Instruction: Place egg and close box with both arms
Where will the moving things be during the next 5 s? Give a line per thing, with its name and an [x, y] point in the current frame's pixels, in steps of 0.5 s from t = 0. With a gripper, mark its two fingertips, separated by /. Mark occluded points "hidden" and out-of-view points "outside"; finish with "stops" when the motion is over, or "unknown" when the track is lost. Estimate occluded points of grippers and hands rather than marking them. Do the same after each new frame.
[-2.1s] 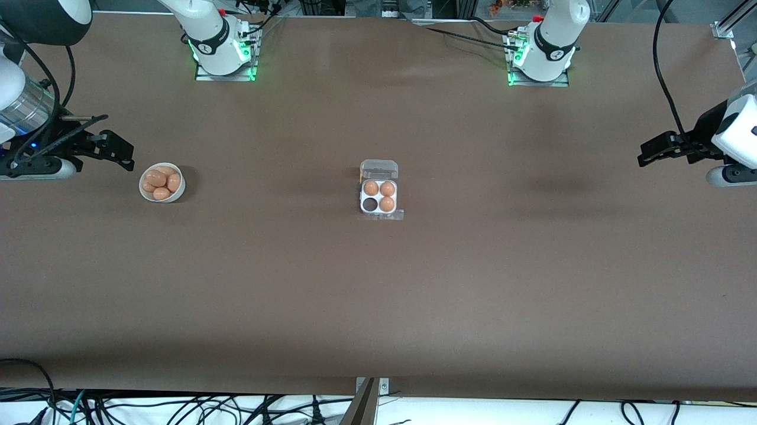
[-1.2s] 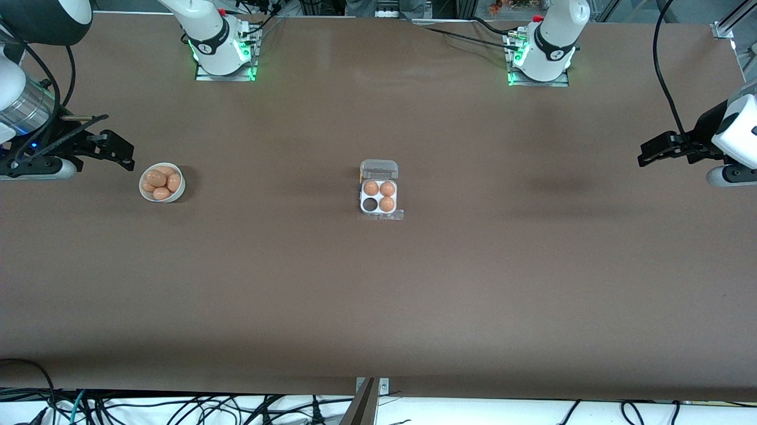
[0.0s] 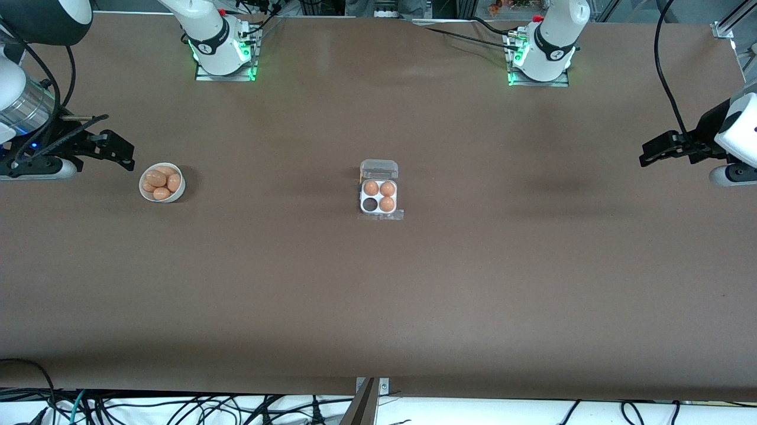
robot's right gripper: [84, 168]/[131, 168] [84, 168]/[131, 168] [85, 168]/[131, 168] [85, 168]/[131, 168] [85, 168]/[131, 168] [85, 168]/[131, 168] [85, 168]/[131, 168] [85, 168]/[131, 168] [85, 168]/[131, 167] [102, 175]/[146, 171] [108, 187]/[144, 184]

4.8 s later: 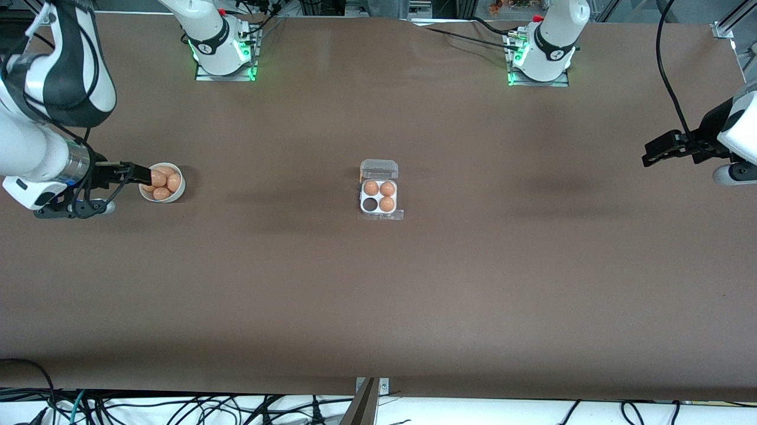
brown egg: [156, 178] [156, 178] [156, 178] [156, 178] [156, 178] [156, 178] [158, 179] [159, 180] [157, 181] [175, 185] [247, 197]
robot's right gripper: [110, 185]/[149, 182] [120, 182]/[153, 179] [135, 179]/[166, 177] [143, 178]/[173, 176] [145, 178]/[172, 176] [149, 179]/[168, 178] [152, 180]/[167, 179] [152, 180]/[167, 179] [148, 181]/[163, 180] [161, 188]/[177, 187] [233, 201]/[250, 201]

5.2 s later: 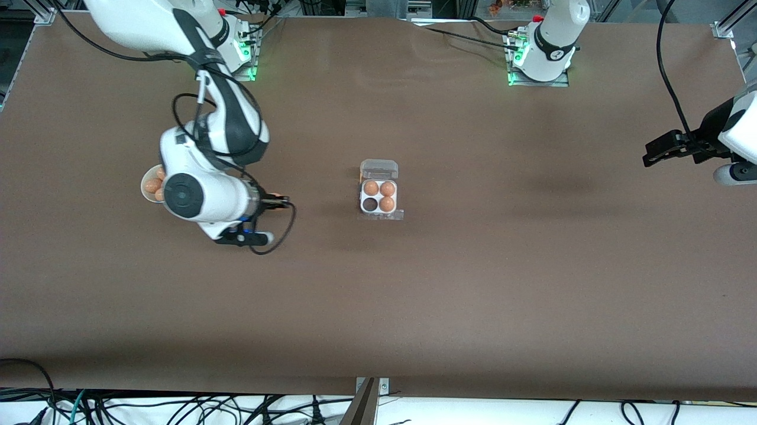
brown egg: [280, 202] [321, 201] [363, 200] hidden hidden hidden [370, 203] stops
robot's left gripper: [646, 162]/[693, 158] [646, 162]/[693, 158] [646, 162]/[693, 158] [646, 162]/[693, 158] [646, 162]/[693, 158] [637, 162]/[678, 160] [604, 155]/[617, 155] [538, 151]/[546, 151] [482, 144]/[488, 144] [426, 141]/[432, 140] [395, 152]/[400, 151]
robot's right gripper: [267, 202]/[283, 203] [323, 192]/[339, 196] [355, 191]/[370, 196] [361, 196]/[376, 201] [365, 195]/[380, 201] [361, 197]/[380, 204] [355, 201]/[384, 212] [327, 221]/[358, 229] [301, 225]/[335, 234] [266, 219]/[302, 224] [190, 204]/[229, 206]

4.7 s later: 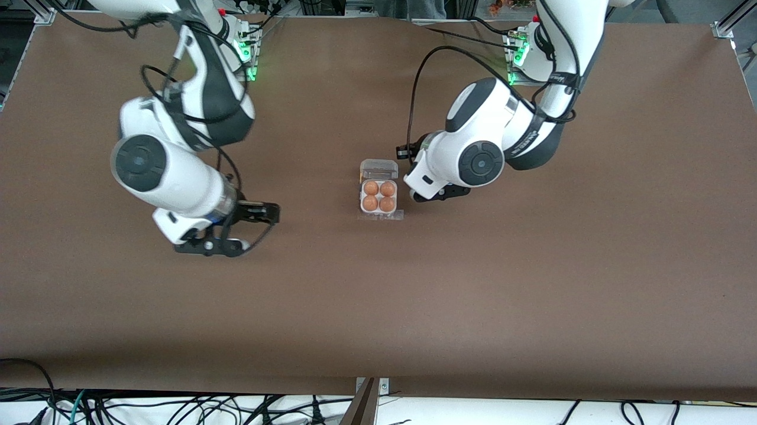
robot's left gripper: [411, 147]/[416, 147] [388, 148]/[393, 148] [384, 144]/[388, 144] [385, 145]/[387, 145] [383, 151]/[385, 151] [388, 173]/[391, 172] [427, 197]/[440, 193] [481, 221]/[509, 213] [523, 225]/[565, 216] [607, 205]/[652, 198] [636, 175]/[682, 167]
robot's right gripper: [232, 219]/[270, 221] [154, 176]/[195, 177] [119, 160]/[163, 162] [88, 159]/[134, 159] [82, 160]/[129, 161] [84, 166]/[130, 166] stops

